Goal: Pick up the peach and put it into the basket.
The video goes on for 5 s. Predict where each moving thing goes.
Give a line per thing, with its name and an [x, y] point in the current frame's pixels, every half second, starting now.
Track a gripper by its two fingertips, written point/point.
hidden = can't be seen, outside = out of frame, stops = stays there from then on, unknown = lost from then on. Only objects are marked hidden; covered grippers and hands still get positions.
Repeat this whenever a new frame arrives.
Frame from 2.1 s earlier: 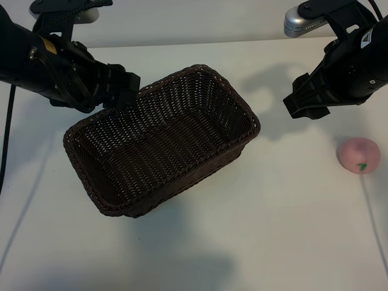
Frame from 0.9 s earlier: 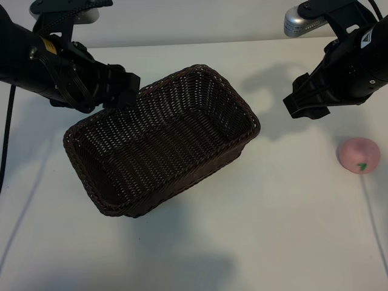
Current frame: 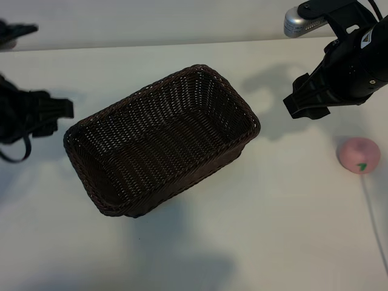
dark brown wicker basket: [161, 141] [161, 141] [161, 141] [161, 141] [161, 141] [161, 141] [162, 141] [169, 140] [176, 140] [181, 134] [185, 123]
robot's left gripper: [12, 126]/[51, 122] [42, 153]/[74, 139] [67, 165]/[97, 151] [81, 174]/[109, 159] [82, 175]/[109, 160] [84, 175]/[110, 160] [95, 184]/[115, 173] [105, 176]/[113, 172] [105, 167]/[112, 163] [115, 167]/[122, 163] [126, 154]/[132, 150]

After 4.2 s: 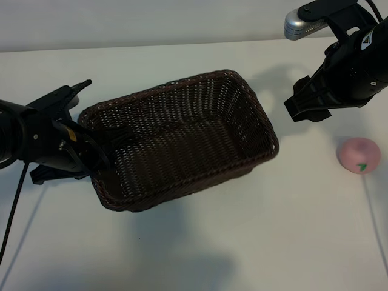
dark brown wicker basket: [179, 140] [182, 129] [186, 119] [190, 108] [197, 108] [204, 109] [210, 111] [210, 115] [210, 120] [211, 123] [212, 123]
robot's left gripper: [106, 166]/[113, 162] [120, 160]/[127, 156] [113, 145]/[119, 141] [115, 119]/[121, 117] [122, 111]/[129, 109] [142, 106]/[148, 104] [144, 117]/[150, 116] [144, 119]/[151, 117] [146, 127]/[152, 125] [144, 128]/[156, 125] [132, 121]/[161, 113]

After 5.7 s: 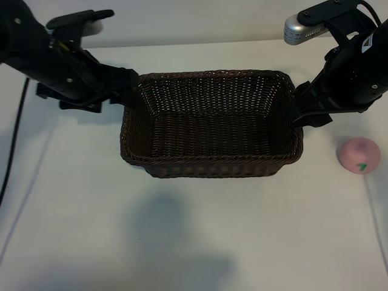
robot's left gripper: [104, 106]/[135, 102] [11, 89]/[42, 80] outside outside outside outside outside outside outside outside outside

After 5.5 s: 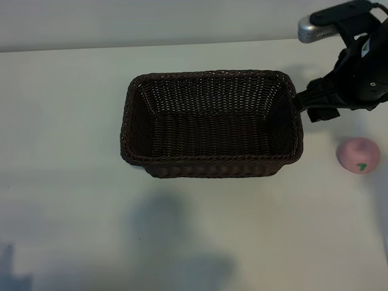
pink peach: [360, 155] [360, 155] [360, 155] [360, 155] [361, 156] [364, 154] [372, 134] [370, 98] [340, 81] [287, 96] [250, 120]
robot's right gripper: [328, 111]/[362, 103] [358, 121]/outside [365, 137]/outside [361, 142]/outside [362, 151]/[387, 150] [377, 153]/[379, 153] outside outside [366, 62]/[368, 62] [300, 76]/[302, 76] [257, 108]/[259, 108]

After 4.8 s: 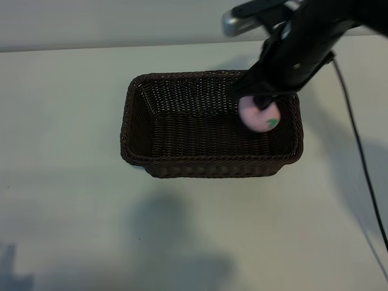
pink peach: [259, 112] [241, 129] [239, 132] [235, 138] [232, 141] stops
robot's right gripper: [272, 96]/[274, 96] [253, 114]/[255, 114] [249, 119]/[253, 118] [235, 123]/[265, 111] [233, 97]/[260, 87] [260, 84]/[288, 72] [356, 23]/outside outside outside outside outside

